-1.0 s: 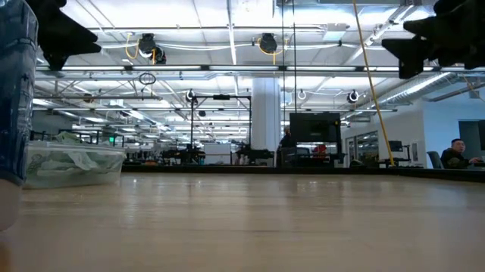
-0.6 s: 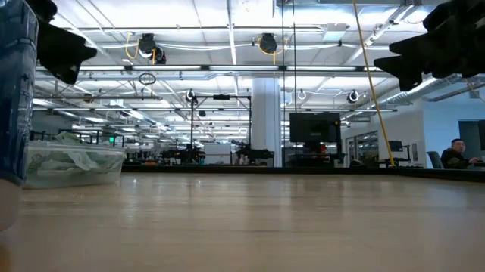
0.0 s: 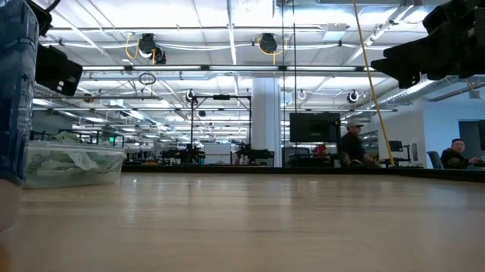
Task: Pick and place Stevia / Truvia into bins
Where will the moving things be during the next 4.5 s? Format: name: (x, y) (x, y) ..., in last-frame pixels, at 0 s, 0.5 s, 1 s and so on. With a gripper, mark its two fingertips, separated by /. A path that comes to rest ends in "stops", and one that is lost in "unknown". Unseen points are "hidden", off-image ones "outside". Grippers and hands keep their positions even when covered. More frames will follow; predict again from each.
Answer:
robot's left gripper: (76, 66)/(58, 57) (82, 70)/(67, 62) stops
robot's right gripper: (385, 52)/(374, 63) (386, 66)/(375, 77) (383, 71)/(371, 81) stops

